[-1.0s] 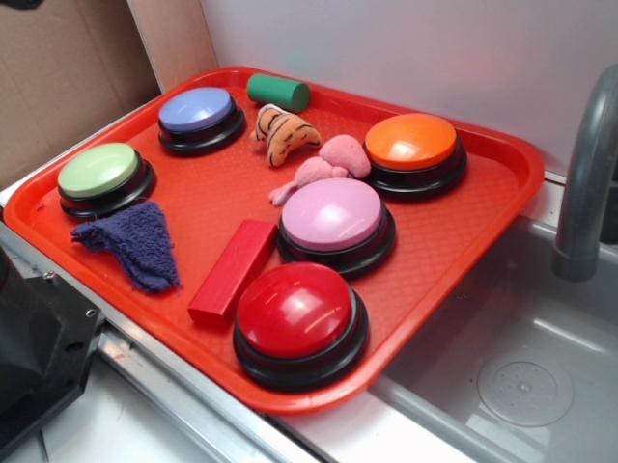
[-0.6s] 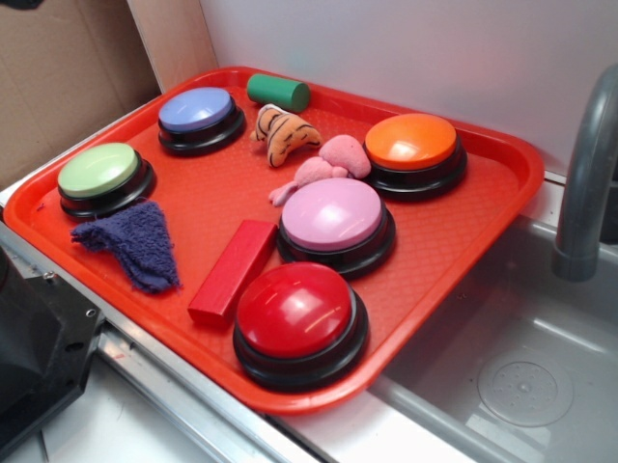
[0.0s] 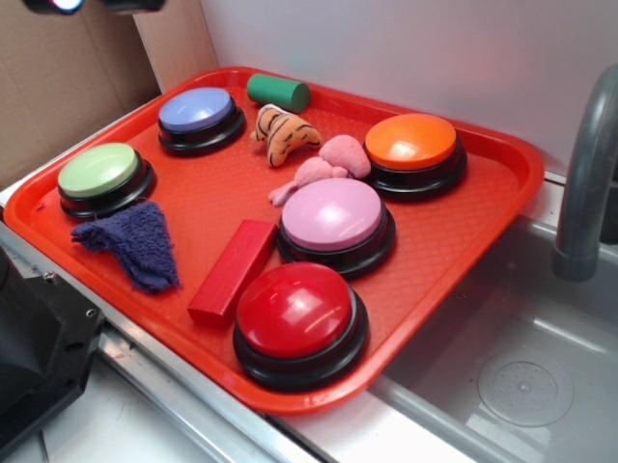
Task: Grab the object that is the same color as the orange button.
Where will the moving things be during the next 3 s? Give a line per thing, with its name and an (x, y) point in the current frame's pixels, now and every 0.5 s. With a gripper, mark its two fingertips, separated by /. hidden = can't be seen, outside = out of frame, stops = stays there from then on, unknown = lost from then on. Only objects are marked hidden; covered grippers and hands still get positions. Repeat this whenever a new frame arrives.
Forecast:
orange striped plush toy: (284, 134) (284, 134) (284, 134) (283, 135) (281, 137) (244, 128) (204, 83)
robot's right gripper: (83, 16)/(149, 12) (182, 53)/(261, 36) (223, 104)/(293, 82) (239, 144)/(302, 119) (250, 153)/(304, 132) (237, 145)/(279, 131) (197, 92)/(244, 88)

